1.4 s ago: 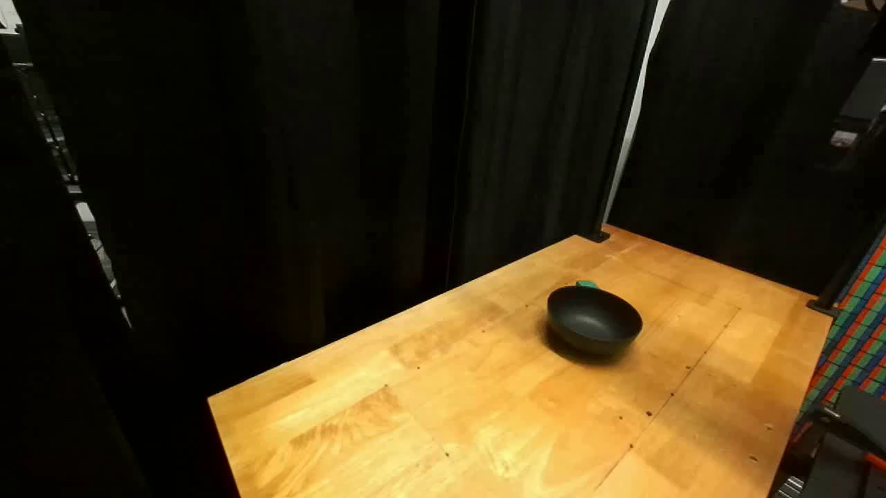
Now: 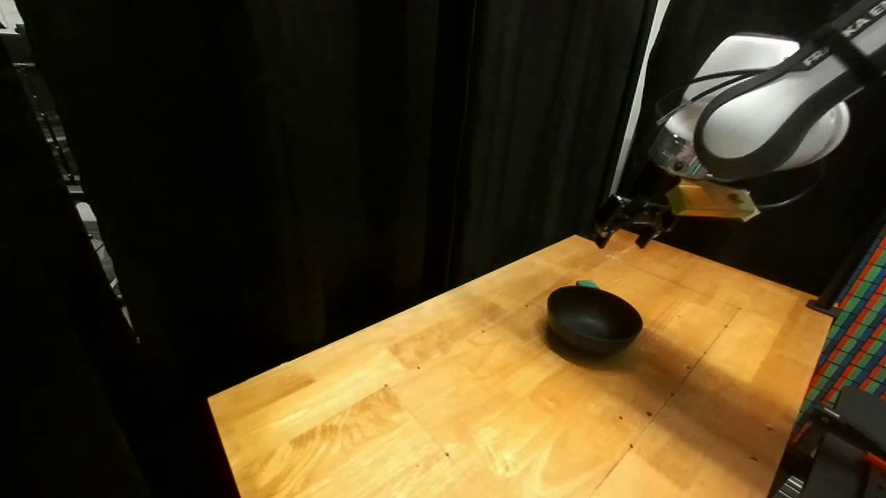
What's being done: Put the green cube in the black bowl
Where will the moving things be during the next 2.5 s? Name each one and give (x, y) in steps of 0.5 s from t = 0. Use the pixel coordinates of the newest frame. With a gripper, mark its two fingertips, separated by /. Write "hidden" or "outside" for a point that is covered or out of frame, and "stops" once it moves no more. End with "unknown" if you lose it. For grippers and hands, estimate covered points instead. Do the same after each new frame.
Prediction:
black robot gripper: (599, 246)/(641, 246) (581, 260)/(620, 260) (562, 273)/(599, 275) (567, 277)/(599, 278) (576, 278)/(602, 280) (583, 279)/(605, 281)

